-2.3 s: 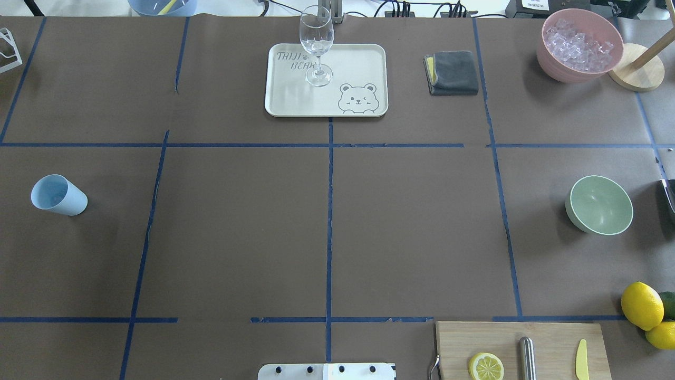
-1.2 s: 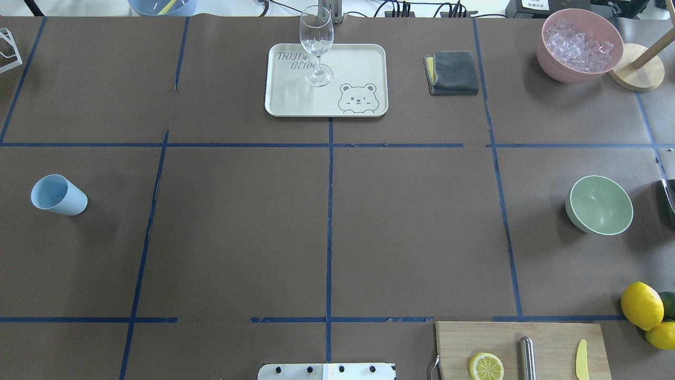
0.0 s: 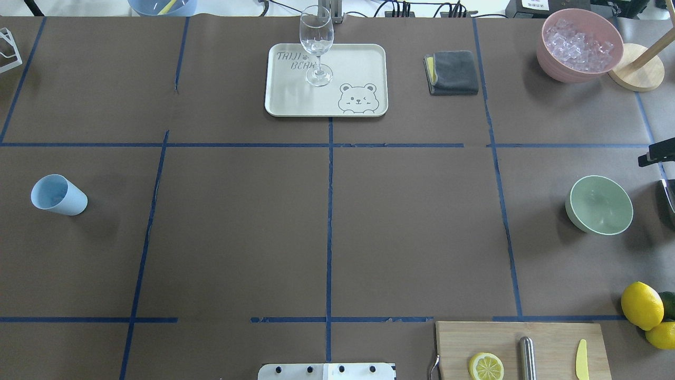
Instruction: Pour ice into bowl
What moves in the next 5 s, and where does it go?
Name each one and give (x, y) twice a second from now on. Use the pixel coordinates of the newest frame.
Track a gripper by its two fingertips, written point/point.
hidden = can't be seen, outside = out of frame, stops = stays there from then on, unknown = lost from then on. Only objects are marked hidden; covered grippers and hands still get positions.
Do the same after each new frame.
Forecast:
green bowl: (599, 206) (599, 206) (599, 206) (598, 207) (584, 194) (556, 169) (508, 156) (462, 149) (424, 150) (400, 151) (382, 164)
robot's left gripper: outside outside outside outside outside/(5, 154) (3, 192)/(50, 191) (26, 218)/(71, 216) (15, 220)/(59, 218) (20, 209)/(62, 206) (34, 201)/(75, 198) (46, 200)/(86, 197)
robot's right gripper: (641, 162)/outside (606, 187)/(641, 192) (604, 199)/(638, 204) (619, 210)/(625, 211) (610, 205)/(612, 205) (574, 178)/(575, 179) (524, 166)/(525, 167) (486, 163)/(487, 164) (447, 163)/(449, 164) (426, 167)/(428, 167) (406, 181)/(408, 182)

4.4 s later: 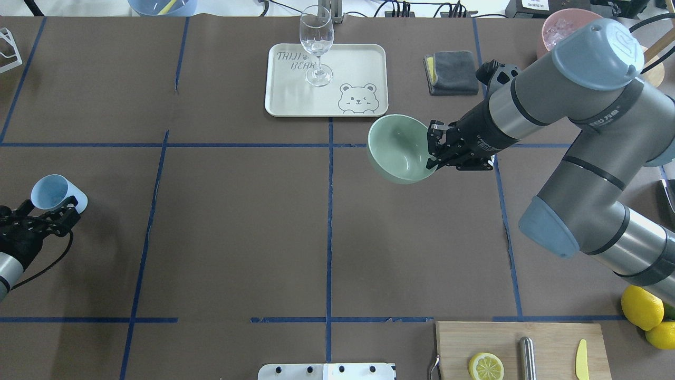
light blue cup: (59, 195) (59, 195) (59, 195) (51, 188) (45, 176) (48, 165) (56, 158) (67, 151) (114, 160) (161, 168) (205, 177)
green bowl: (403, 149) (385, 162) (368, 175) (357, 183) (315, 202) (275, 209) (253, 205) stops
robot's left gripper: (32, 202)/(73, 199) (43, 200)/(84, 197) (49, 199)/(89, 197) (50, 193)/(79, 191) (40, 174)/(68, 174) (43, 165)/(74, 169) (56, 155)/(87, 160) (63, 148)/(95, 154) (94, 142)/(129, 149) (155, 149)/(189, 158) (186, 169)/(217, 181)
robot's right gripper: (429, 165)/(431, 166) (409, 179)/(410, 179) (397, 190)/(398, 191) (389, 196)/(390, 197) (346, 218)/(347, 219) (293, 222)/(295, 223) (281, 216)/(282, 216) (257, 200)/(287, 212) (286, 179)/(325, 198) (346, 178)/(385, 195) (371, 190)/(412, 201)

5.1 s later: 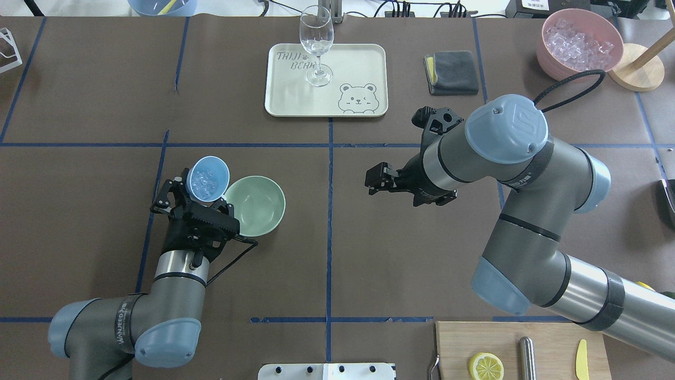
light blue cup: (208, 179) (209, 181) (204, 180) (199, 177) (194, 174) (193, 174) (194, 174) (198, 175) (204, 181) (194, 152) (174, 133)
small portion of ice cubes: (204, 183) (207, 186) hidden hidden hidden hidden (259, 211) stops
robot's left gripper: (188, 171)/(217, 184) (189, 165)/(210, 183) (193, 160)/(203, 180) (192, 157)/(194, 176) (190, 153)/(187, 171) (190, 153)/(186, 171) (190, 153)/(186, 171) (193, 152)/(190, 172) (200, 158)/(199, 182) (181, 127)/(187, 158) (159, 111)/(175, 142)
robot's right gripper: (372, 191)/(412, 201) (372, 192)/(413, 202) (371, 191)/(412, 201) (369, 191)/(410, 202) (368, 191)/(408, 202) (367, 191)/(408, 202) (368, 191)/(409, 202) (368, 192)/(408, 202) (367, 192)/(408, 202) (343, 202)/(385, 211) (285, 204)/(326, 213)

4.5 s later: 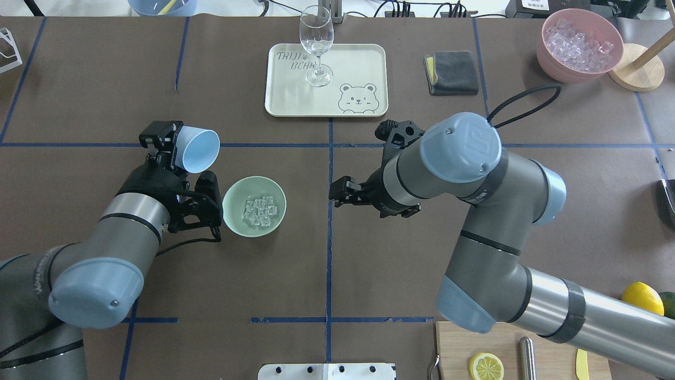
light blue cup: (193, 149) (172, 132) (150, 115) (124, 108) (102, 115) (67, 132) (47, 155) (30, 168) (39, 174) (49, 181) (52, 185)
green bowl: (254, 206) (254, 206) (254, 206) (250, 206) (239, 204) (246, 188) (315, 181) (389, 172) (457, 167) (494, 168) (504, 169)
small portion of ice cubes: (259, 211) (259, 212) (259, 212) (255, 213) (242, 214) (247, 199) (313, 193) (383, 184) (449, 178) (486, 179) (496, 182)
robot's left gripper: (178, 124)/(186, 155) (157, 110)/(173, 141) (129, 102)/(153, 132) (103, 100)/(131, 128) (84, 106)/(112, 133) (54, 122)/(84, 146) (41, 153)/(72, 169) (25, 169)/(54, 176) (37, 176)/(65, 181) (48, 183)/(76, 186) (51, 187)/(79, 189)
robot's right gripper: (338, 202)/(379, 212) (280, 203)/(321, 212) (253, 201)/(292, 209) (254, 208)/(285, 215) (266, 214)/(269, 214) (277, 196)/(279, 197) (346, 187)/(348, 188) (418, 176)/(420, 176) (481, 169)/(483, 169) (519, 169)/(521, 169) (527, 170)/(529, 170)

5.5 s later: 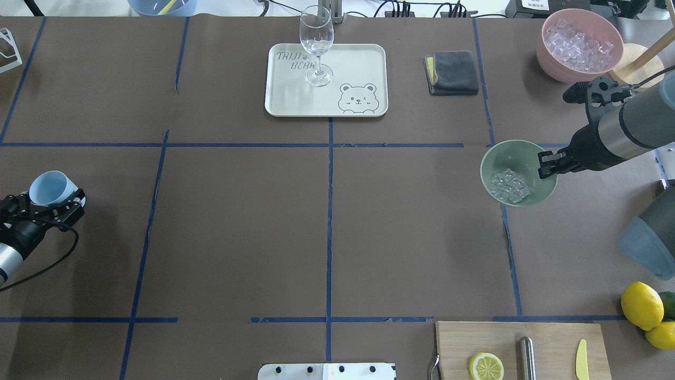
green bowl: (519, 173) (528, 180) (548, 192) (586, 200) (602, 200) (593, 201) stops
small portion of ice cubes: (509, 186) (519, 192) (538, 203) (573, 209) (588, 209) (580, 209) stops
robot's left gripper: (43, 187)/(82, 192) (35, 184)/(75, 191) (30, 179)/(71, 190) (14, 156)/(56, 171) outside/(30, 152) outside/(6, 142) outside outside outside outside outside
robot's right gripper: (540, 174)/(542, 173) (548, 178)/(550, 178) (569, 190)/(572, 190) (610, 200)/(612, 199) (622, 200)/(624, 200) (611, 199)/(613, 199) (599, 202)/(611, 201) (603, 184)/(634, 184) (633, 176)/(667, 171) outside outside

